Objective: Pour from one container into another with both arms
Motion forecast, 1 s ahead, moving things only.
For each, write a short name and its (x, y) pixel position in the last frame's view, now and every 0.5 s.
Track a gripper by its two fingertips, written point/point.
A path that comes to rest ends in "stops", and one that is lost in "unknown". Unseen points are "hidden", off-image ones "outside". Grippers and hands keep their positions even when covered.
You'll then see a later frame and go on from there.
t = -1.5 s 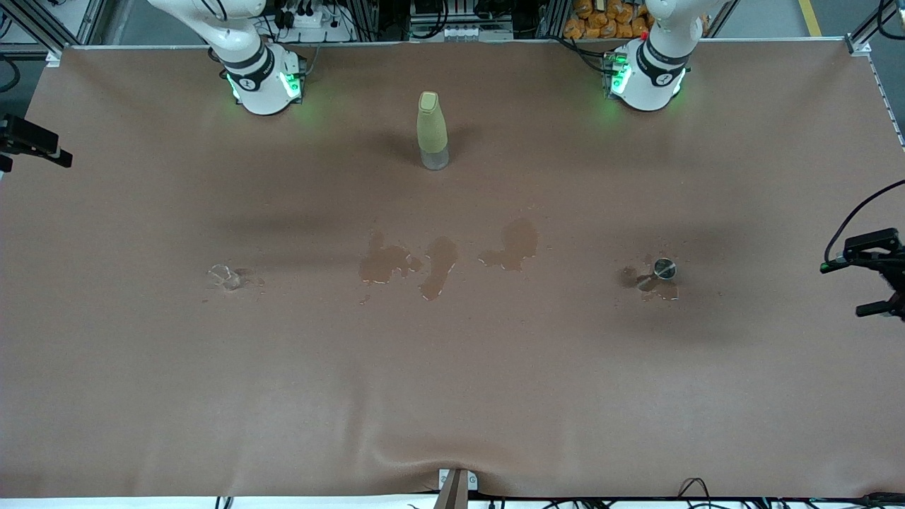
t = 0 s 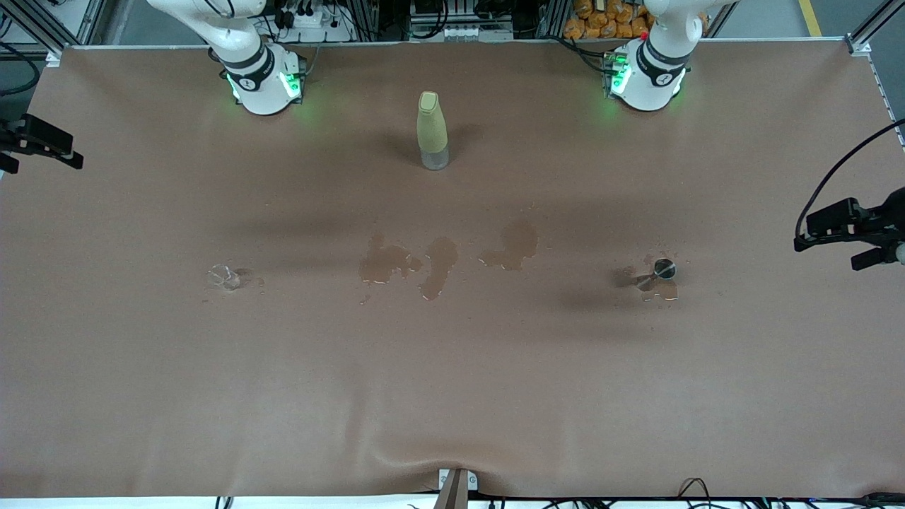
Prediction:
robot's left gripper: (798, 248)/(851, 264) (788, 228)/(847, 233) (757, 203)/(817, 210)

